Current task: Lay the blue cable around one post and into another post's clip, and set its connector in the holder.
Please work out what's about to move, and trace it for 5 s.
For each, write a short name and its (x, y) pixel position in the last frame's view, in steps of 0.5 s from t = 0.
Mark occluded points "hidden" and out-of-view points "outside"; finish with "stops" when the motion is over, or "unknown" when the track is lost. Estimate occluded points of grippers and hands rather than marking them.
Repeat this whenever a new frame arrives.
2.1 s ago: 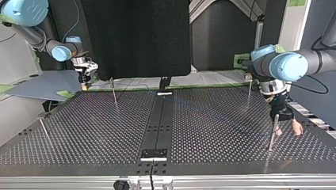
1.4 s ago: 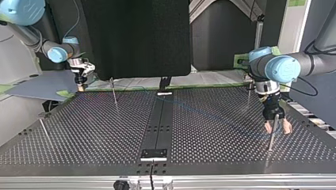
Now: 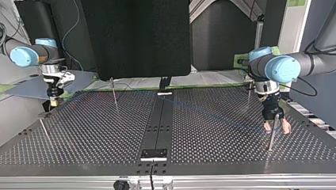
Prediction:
robot's right gripper: (57, 101) (53, 101) (48, 101) (33, 110) (38, 105) (40, 106) (38, 108) (42, 110) (41, 112) stops

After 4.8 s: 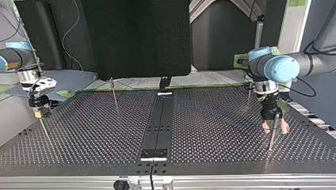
robot's left gripper: (273, 126) (274, 126) (274, 126) (274, 126) (274, 126) (274, 126) (274, 125) (267, 121) (275, 119) (274, 113) (273, 103)

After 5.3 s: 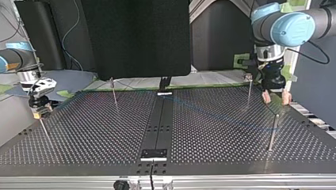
robot's left gripper: (274, 96) (282, 86) (289, 90) (284, 97) (281, 96) (279, 96) (277, 95) stops

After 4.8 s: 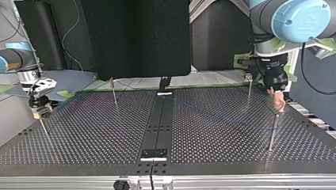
robot's left gripper: (276, 94) (277, 94) (278, 94) (276, 93) (254, 85) (230, 73) (219, 57) (215, 40) (202, 30) (188, 25) (181, 28)

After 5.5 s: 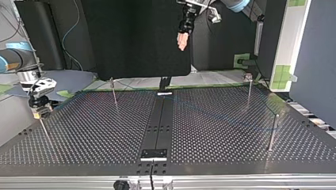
robot's left gripper: (182, 40) (190, 48) (202, 52) (207, 53) stops

